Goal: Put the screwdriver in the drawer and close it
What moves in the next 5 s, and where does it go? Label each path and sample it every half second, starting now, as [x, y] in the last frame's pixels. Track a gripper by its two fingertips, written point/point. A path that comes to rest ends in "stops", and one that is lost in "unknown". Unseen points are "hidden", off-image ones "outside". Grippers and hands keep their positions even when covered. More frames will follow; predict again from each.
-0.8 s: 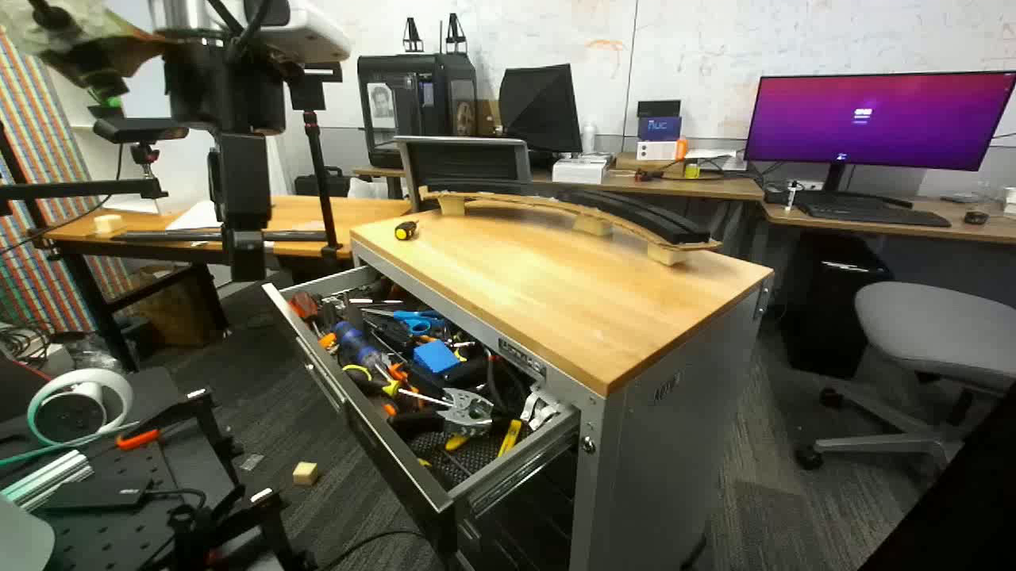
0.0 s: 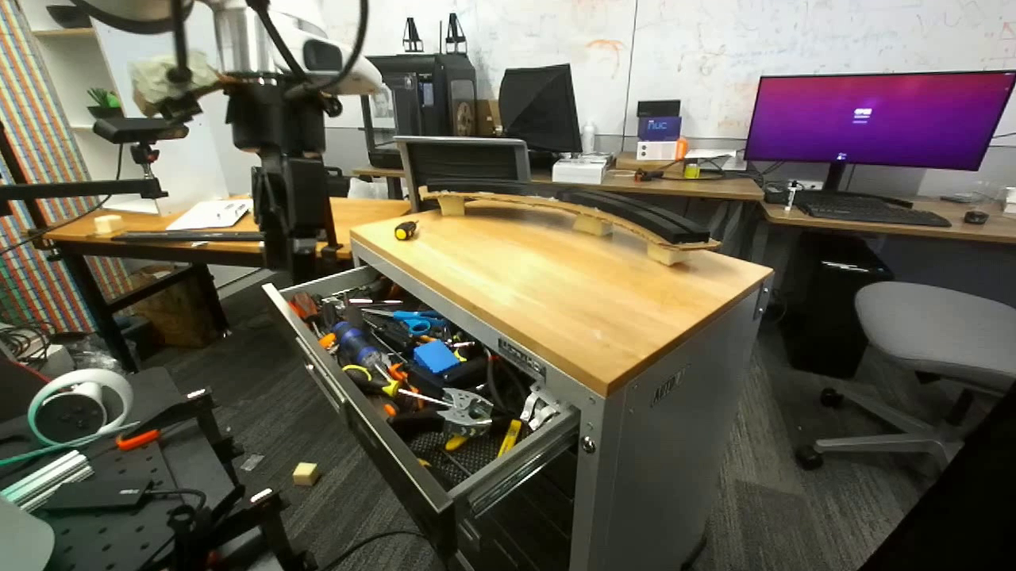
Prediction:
black and yellow screwdriver: [406, 230] [406, 230] [406, 230] [406, 230] [406, 230] [406, 230] [406, 230] [396, 246] [375, 267] [353, 283] [351, 300]
gripper: [305, 280]/[280, 271] [373, 265]/[332, 263] [398, 247]/[357, 247] [412, 245]/[374, 243] [408, 235]/[371, 231] [417, 233]/[382, 231] [418, 233]/[404, 235] [416, 247]/[402, 250] [389, 278]/[374, 280] [363, 300]/[344, 303] [368, 289]/[345, 294]

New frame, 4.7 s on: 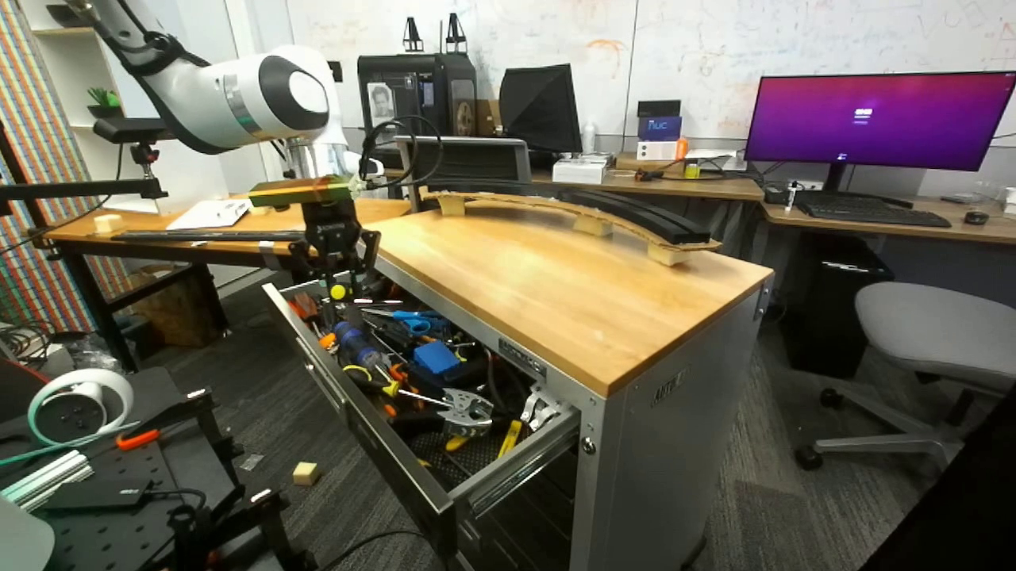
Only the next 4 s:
black and yellow screwdriver: [343, 290] [359, 308] [374, 326] [389, 343] [399, 339] [424, 328] hidden hidden hidden
metal tool drawer with black front: [414, 379] [414, 379] [414, 379] [414, 379] [424, 376] [459, 366] [482, 356] [491, 352] [494, 351]
gripper: [359, 298]/[339, 301] [384, 285]/[346, 293] [385, 335]/[327, 341] [305, 405]/[282, 397] [330, 396]/[328, 394] [387, 372]/[384, 369] [421, 353]/[417, 352] [441, 316]/[437, 315] [440, 316]/[430, 315]

